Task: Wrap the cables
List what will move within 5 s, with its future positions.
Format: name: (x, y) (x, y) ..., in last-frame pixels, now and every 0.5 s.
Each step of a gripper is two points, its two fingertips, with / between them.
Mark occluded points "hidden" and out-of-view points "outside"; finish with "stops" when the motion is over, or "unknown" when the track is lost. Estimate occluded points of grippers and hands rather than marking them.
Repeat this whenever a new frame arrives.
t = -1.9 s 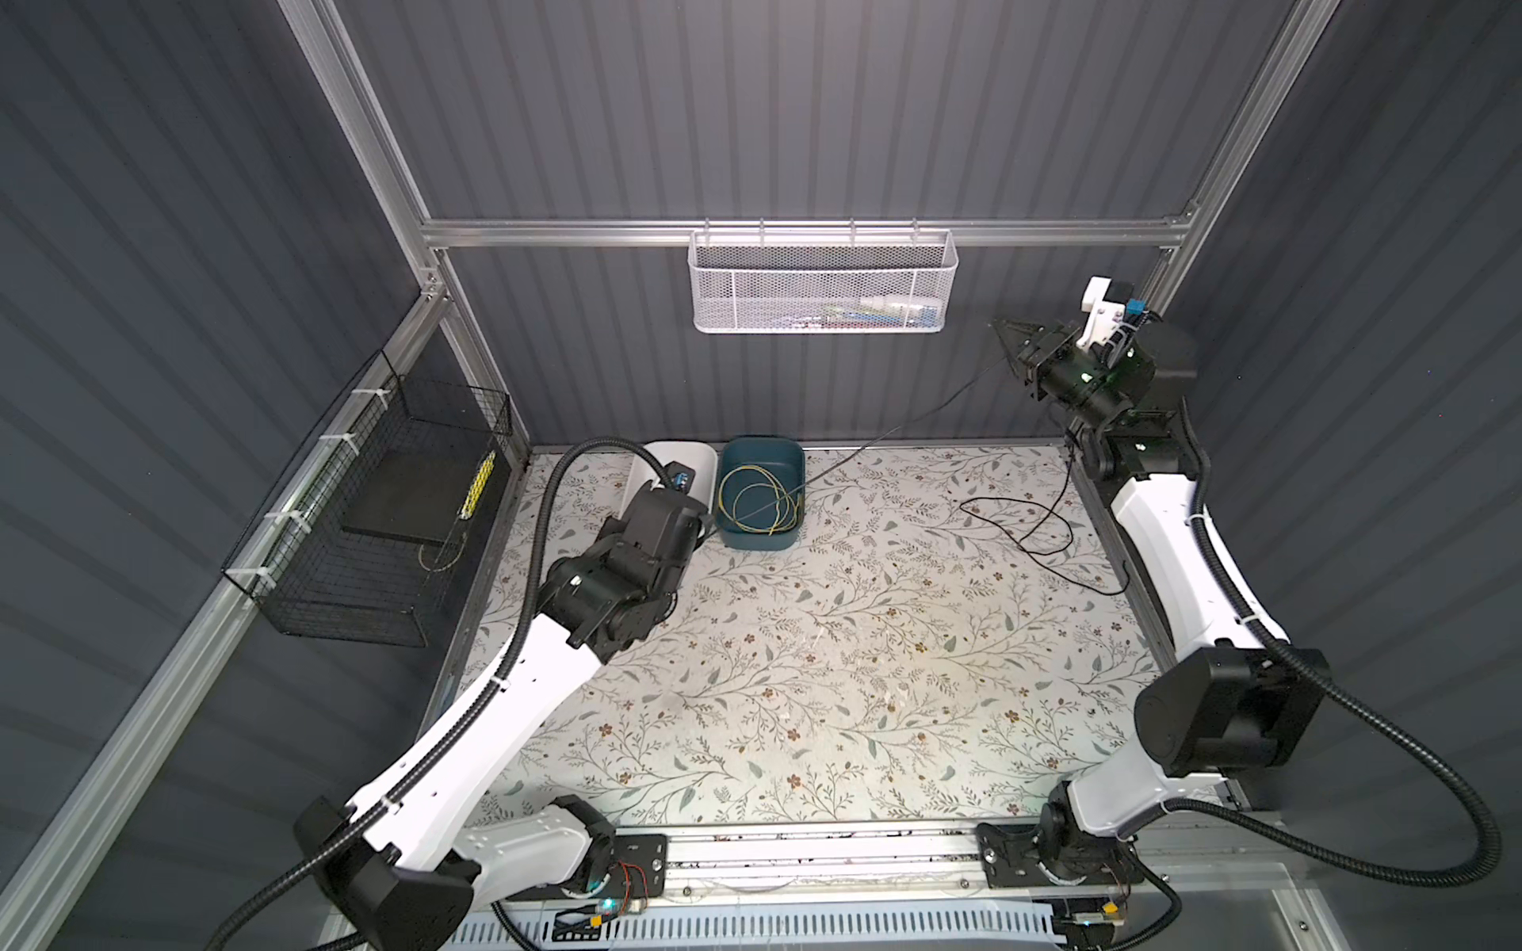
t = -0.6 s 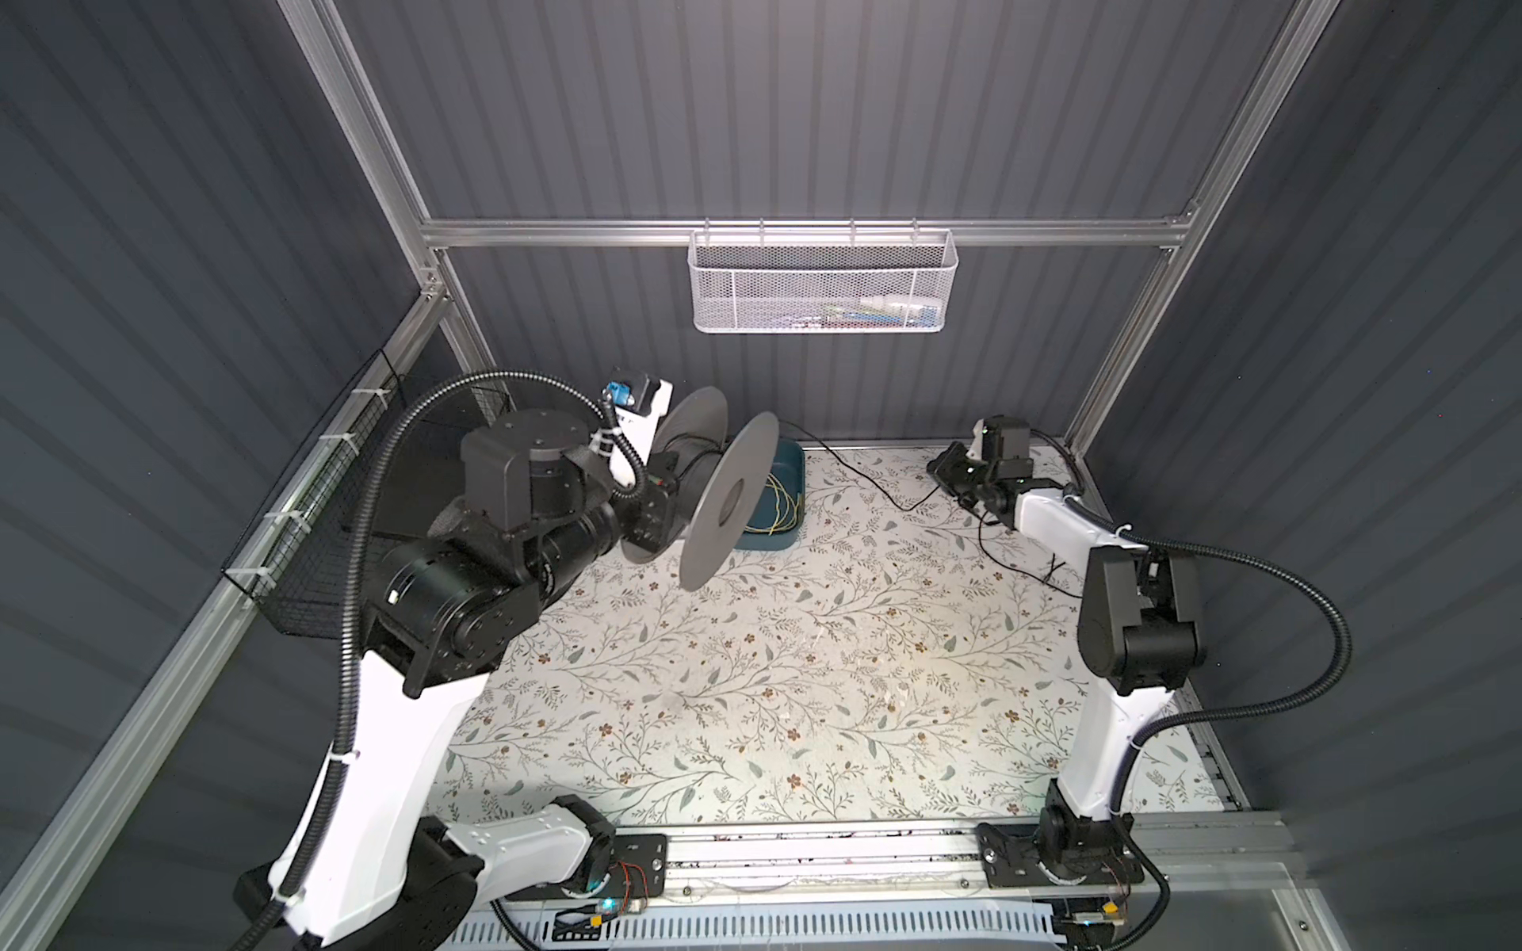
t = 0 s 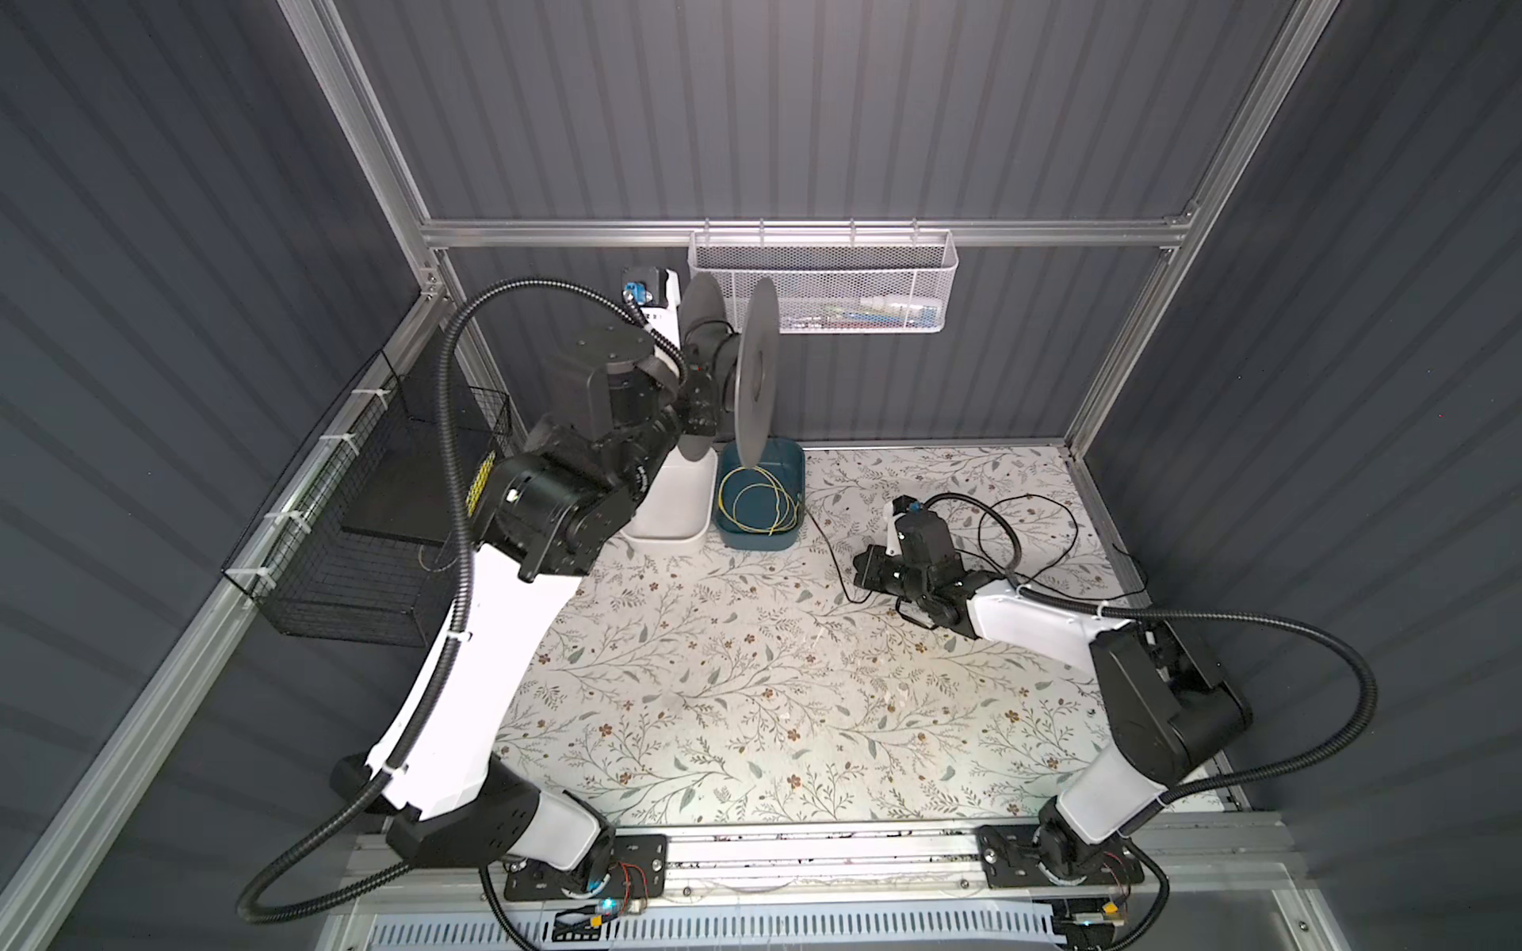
grey cable spool: (725, 371) (697, 442) (700, 503) (684, 568) (647, 596) (666, 568) (719, 512) (743, 436) (679, 465) (665, 491) (670, 527)
thin black cable: (916, 542) (904, 561) (929, 486) (961, 461) (968, 456) (945, 481) (919, 520) (891, 540) (870, 549) (895, 498) (914, 442)
robot's left gripper: (690, 350)/(693, 350) (674, 396)/(677, 396) (681, 473)/(683, 474) (685, 554)/(687, 556) (626, 573)/(629, 575) (638, 550)/(641, 552) (692, 487)/(696, 489) (722, 392)/(725, 393) (643, 416)/(646, 417) (651, 458)/(654, 459) (655, 511)/(658, 512)
robot's right gripper: (856, 560)/(857, 560) (868, 514)/(869, 514) (931, 401)/(934, 402) (989, 326)/(994, 331) (1021, 307)/(1021, 308) (938, 383)/(938, 383) (940, 492)/(940, 493) (895, 523)/(896, 523) (860, 504)/(861, 504) (876, 412)/(877, 412) (932, 310)/(934, 312)

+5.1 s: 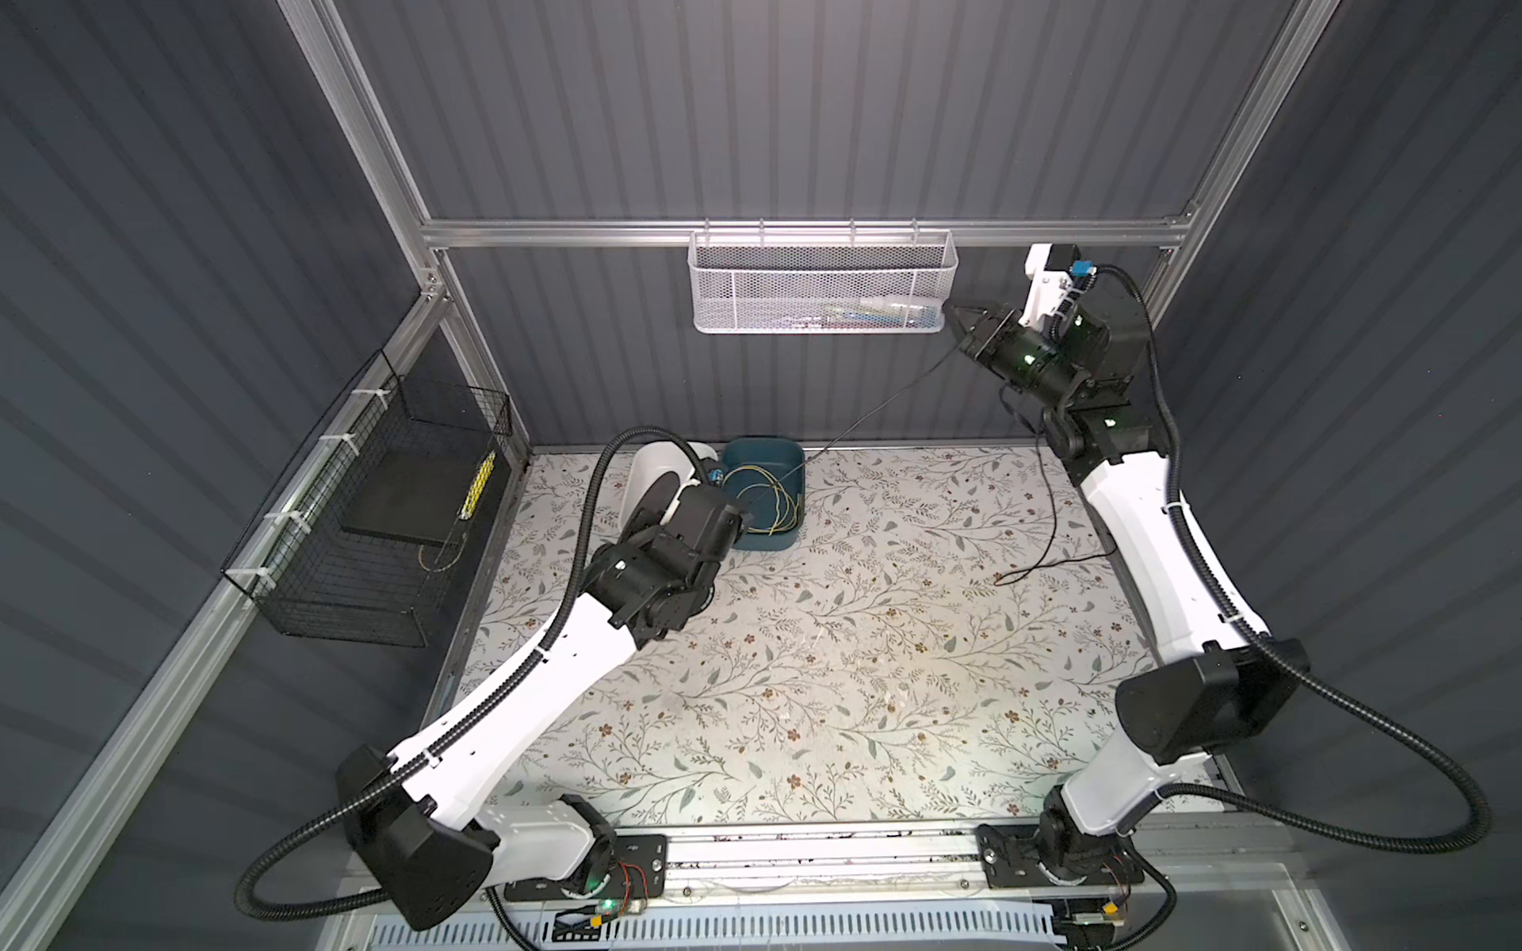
grey cable spool: (671, 533) (639, 554) (669, 576) (725, 442) (669, 442) (652, 475) (645, 514) (639, 542) (635, 568) (702, 541) (711, 468)
thin black cable: (916, 435) (915, 422) (913, 450) (873, 512) (841, 534) (859, 510) (877, 464) (878, 441) (875, 426) (868, 466) (842, 517)
robot's left gripper: (653, 520)/(656, 521) (611, 540)/(614, 542) (661, 544)/(663, 546) (696, 393)/(700, 394) (636, 361)/(640, 361) (625, 435)/(628, 436) (634, 489)/(637, 490) (600, 528)/(603, 529) (628, 547)/(631, 548) (673, 516)/(676, 517) (706, 410)/(709, 411)
robot's right gripper: (945, 303)/(947, 305) (1010, 313)/(1010, 313) (979, 357)/(980, 358) (896, 495)/(897, 496) (835, 511)/(836, 511) (886, 442)/(886, 441) (960, 370)/(962, 371) (1037, 285)/(1038, 286) (1011, 302)/(1011, 303) (986, 390)/(986, 390) (930, 509)/(931, 509)

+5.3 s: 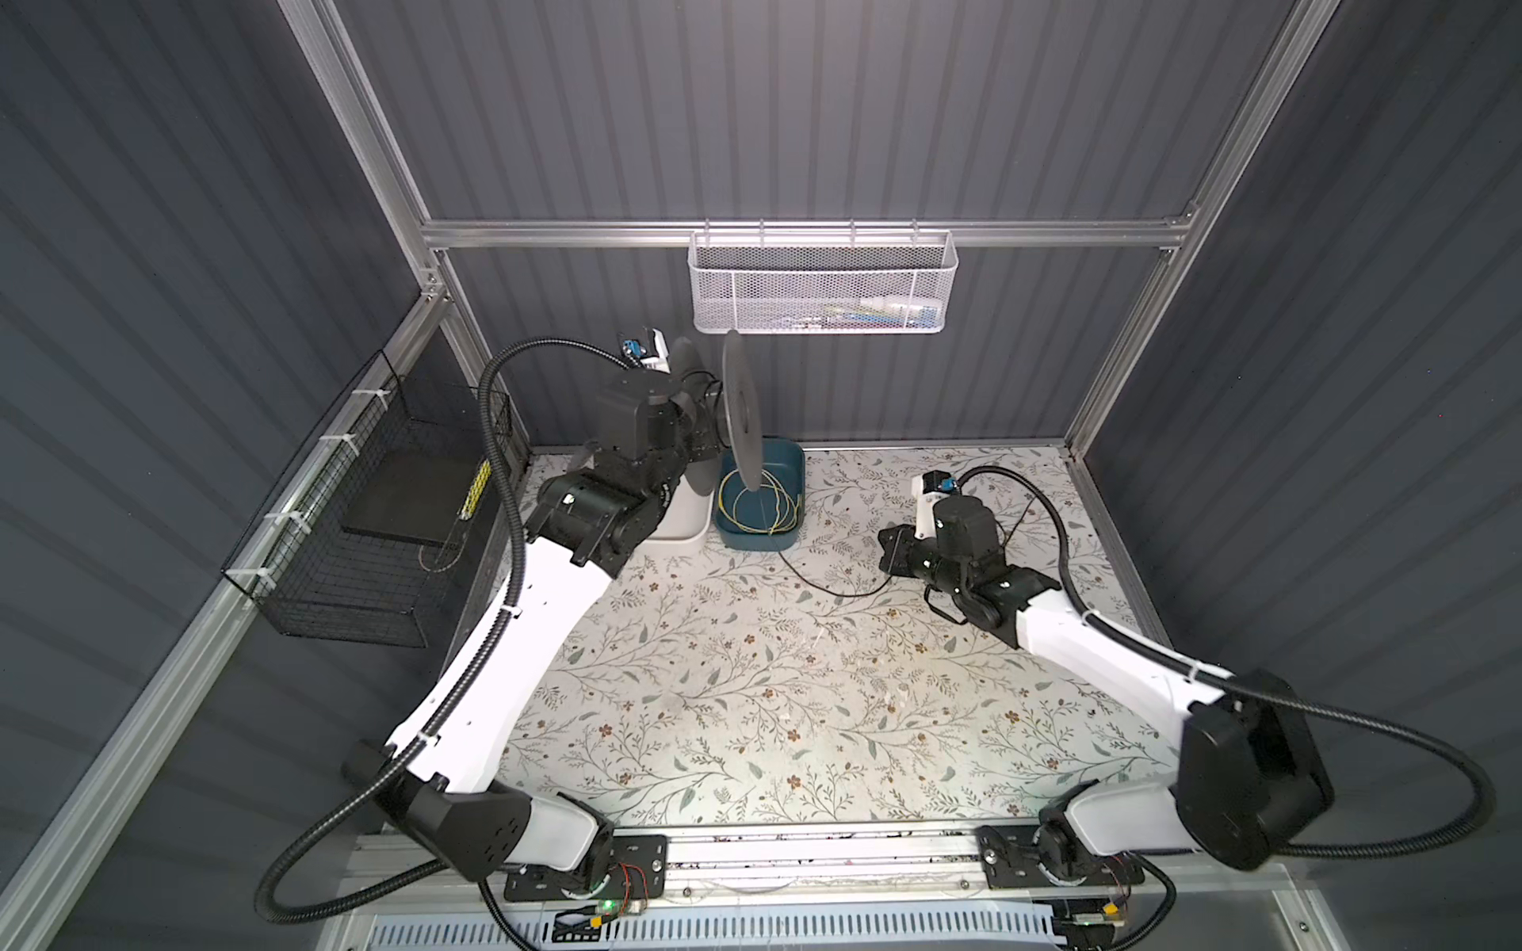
grey cable spool: (714, 416) (676, 467) (695, 517) (711, 588) (714, 622) (750, 573) (778, 506) (753, 467) (753, 517) (727, 575) (730, 600)
thin black cable: (823, 552) (817, 524) (833, 496) (842, 498) (846, 506) (843, 514) (831, 523) (799, 527) (810, 508) (807, 517) (806, 532)
robot's left gripper: (681, 399)/(684, 399) (645, 439)/(647, 439) (688, 495)/(691, 496) (710, 571)/(712, 572) (706, 594)/(708, 595) (718, 572)/(721, 574) (752, 468)/(755, 468) (729, 433)/(731, 433) (737, 498)/(740, 499) (726, 557)/(729, 559) (724, 573)/(726, 574)
robot's right gripper: (881, 533)/(882, 533) (887, 485)/(888, 485) (891, 404)/(892, 404) (954, 347)/(955, 348) (975, 332)/(975, 333) (956, 409)/(956, 409) (899, 529)/(900, 529) (843, 531)/(844, 531) (866, 420)/(868, 421) (904, 379)/(907, 380) (917, 389)/(919, 390)

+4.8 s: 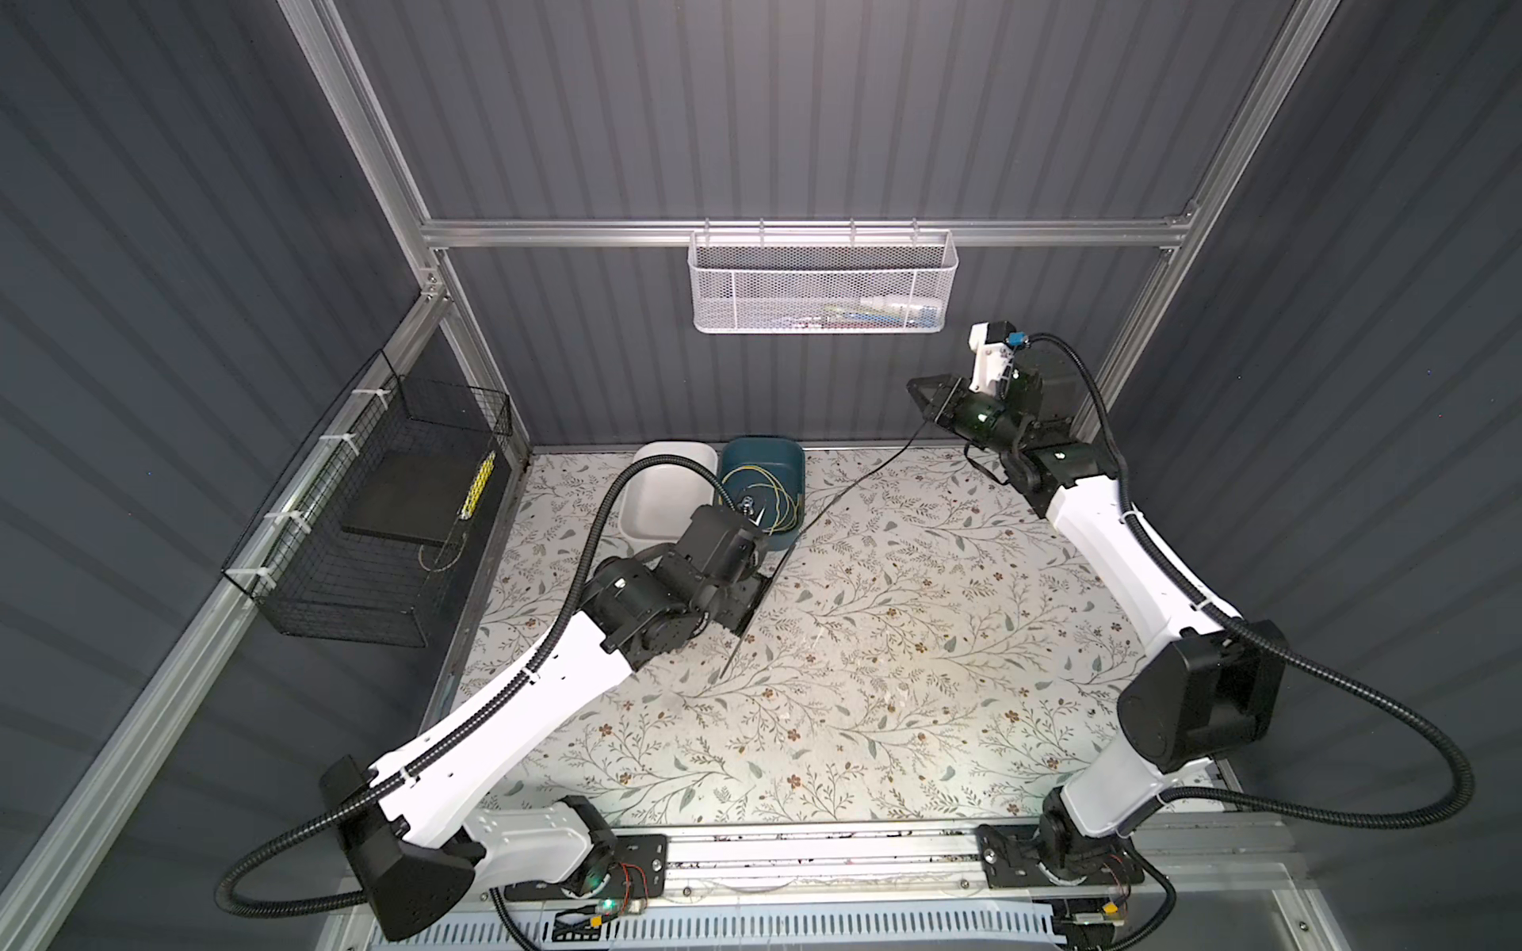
grey cable spool: (723, 597) (740, 604) (783, 505) (784, 477) (782, 495) (784, 518) (775, 556) (768, 578) (763, 587) (766, 563) (766, 556)
thin black cable: (808, 525) (801, 542) (807, 508) (807, 515) (814, 513) (820, 504) (809, 527) (798, 548) (787, 561) (782, 547) (780, 542)
robot's left gripper: (725, 566)/(728, 568) (727, 568)/(730, 569) (762, 476)/(765, 476) (760, 442)/(763, 442) (764, 463)/(767, 464) (779, 504)/(782, 505) (767, 542)/(770, 544) (764, 547)/(767, 548) (750, 556)/(753, 557) (749, 527)/(752, 529) (751, 517)/(754, 518)
robot's right gripper: (909, 383)/(913, 385) (905, 412)/(906, 413) (865, 518)/(866, 518) (839, 527)/(840, 527) (841, 499)/(842, 499) (826, 450)/(827, 451) (858, 416)/(860, 417) (859, 433)/(860, 433) (865, 477)/(870, 482) (901, 491)/(911, 502) (950, 488)/(966, 491)

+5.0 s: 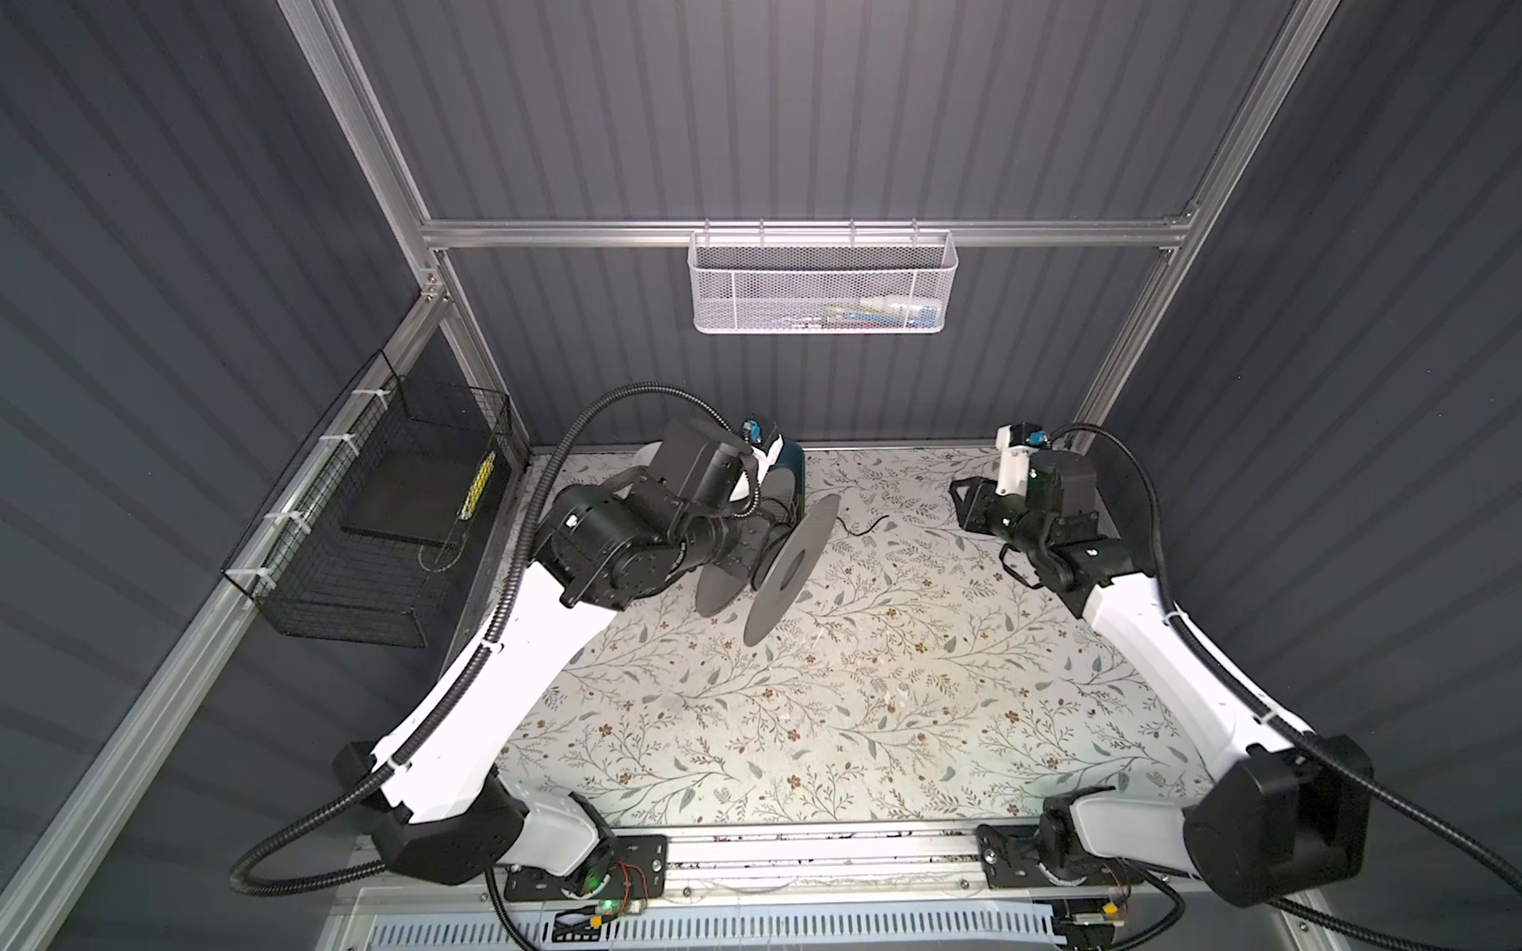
grey cable spool: (766, 556) (756, 563) (749, 574) (751, 581) (749, 579) (758, 551) (773, 535) (780, 525) (782, 537) (803, 538) (820, 514)
thin black cable: (780, 542) (770, 549) (763, 562) (761, 569) (758, 568) (765, 549) (779, 545) (787, 550) (773, 561) (791, 558) (808, 535)
robot's left gripper: (751, 517)/(754, 518) (740, 525)/(742, 526) (734, 532)/(737, 534) (736, 541)/(739, 543) (732, 539)/(735, 540) (731, 490)/(734, 491) (753, 491)/(756, 491) (774, 512)/(777, 513) (767, 514)/(770, 515) (790, 524)/(793, 526) (803, 482)/(806, 483)
robot's right gripper: (950, 488)/(966, 491) (880, 595)/(911, 576) (851, 589)/(883, 559) (851, 561)/(877, 538) (858, 549)/(859, 548) (819, 596)/(820, 595) (799, 624)/(800, 623) (794, 636)/(795, 635) (792, 661)/(793, 660) (821, 663)/(837, 652) (781, 658)/(798, 645)

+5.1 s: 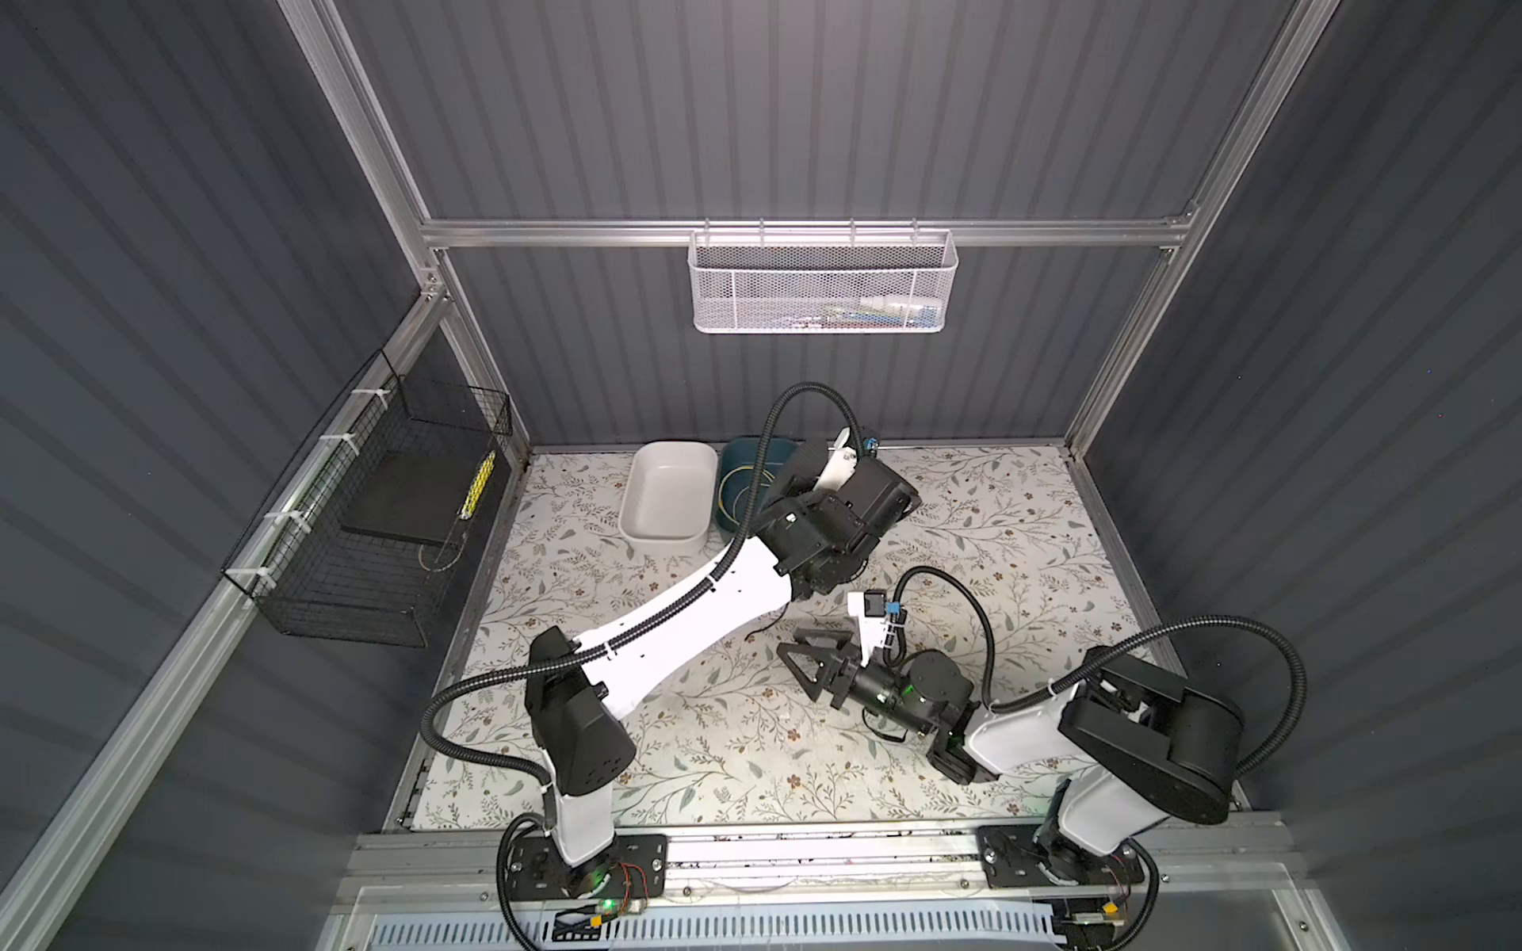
grey cable spool: (823, 509) (823, 504) (823, 504) (823, 505) (827, 531) (832, 564) (829, 582) (824, 593) (813, 593) (797, 591) (785, 590)
thin black cable: (811, 530) (813, 523) (814, 523) (816, 524) (821, 548) (828, 577) (828, 587) hidden hidden hidden hidden
robot's left gripper: (804, 486)/(806, 487) (807, 477)/(809, 478) (809, 478)/(811, 479) (805, 475)/(808, 476) (803, 515)/(805, 516) (809, 539)/(811, 541) (822, 559)/(823, 560) (831, 568)/(832, 569) (835, 571)/(836, 573) (834, 576)/(835, 578) (809, 583)/(810, 585)
robot's right gripper: (778, 649)/(793, 635) (760, 632)/(776, 621) (753, 623)/(762, 619) (763, 627)/(764, 627) (790, 640)/(791, 640) (808, 652)/(808, 652) (817, 664)/(818, 664) (830, 670)/(830, 670) (841, 667)/(842, 667) (841, 670)/(843, 670) (841, 680)/(846, 681)

